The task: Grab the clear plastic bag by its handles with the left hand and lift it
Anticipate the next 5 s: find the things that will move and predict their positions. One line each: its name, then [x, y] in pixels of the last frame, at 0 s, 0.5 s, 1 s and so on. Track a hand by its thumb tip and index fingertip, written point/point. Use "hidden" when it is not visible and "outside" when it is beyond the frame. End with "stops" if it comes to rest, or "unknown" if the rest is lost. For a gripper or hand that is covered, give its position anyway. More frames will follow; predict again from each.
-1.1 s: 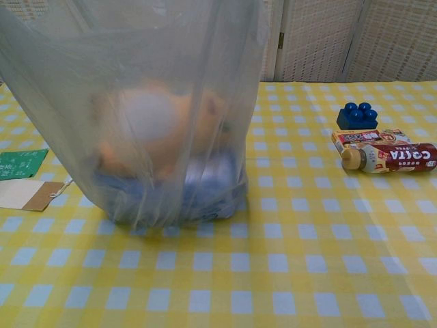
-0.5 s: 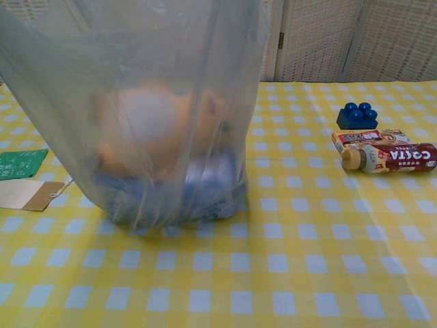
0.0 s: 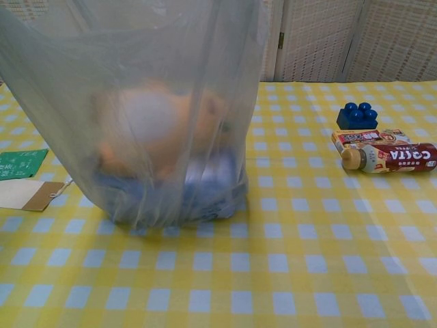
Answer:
clear plastic bag: [150, 102] [150, 102] [150, 103] [150, 103] [148, 103] [147, 103] [147, 103] [149, 103] [153, 103] [159, 104] [164, 105]
black five-fingered robot hand: outside outside [0, 96]/[35, 1] [0, 99]/[57, 7] [0, 98]/[50, 3] [0, 96]/[47, 0] [0, 98]/[58, 2] [6, 111]/[101, 11] [45, 100]/[157, 11] [98, 71]/[204, 1] [144, 47]/[230, 0]

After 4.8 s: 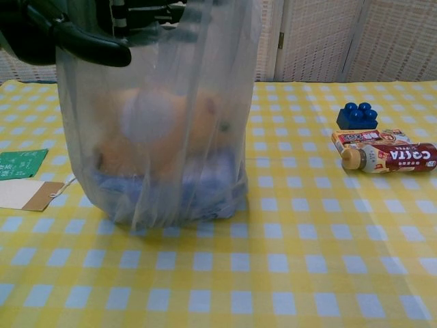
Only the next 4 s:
clear plastic bag: [161, 105] [167, 106] [173, 107] [175, 107] [172, 108] [167, 108] [155, 101] [132, 85] [154, 33]
orange plush toy: [160, 130] [160, 130] [160, 130] [160, 130] [163, 133] [165, 135] [162, 131] [130, 85] [154, 20]
blue tissue pack: [171, 187] [171, 187] [171, 187] [173, 187] [176, 190] [178, 191] [173, 189] [147, 163] [167, 99]
black five-fingered robot hand: [130, 59]/[223, 0] [165, 29]/[241, 0] [193, 0]/[274, 0] [222, 0]/[302, 17] outside outside outside outside outside

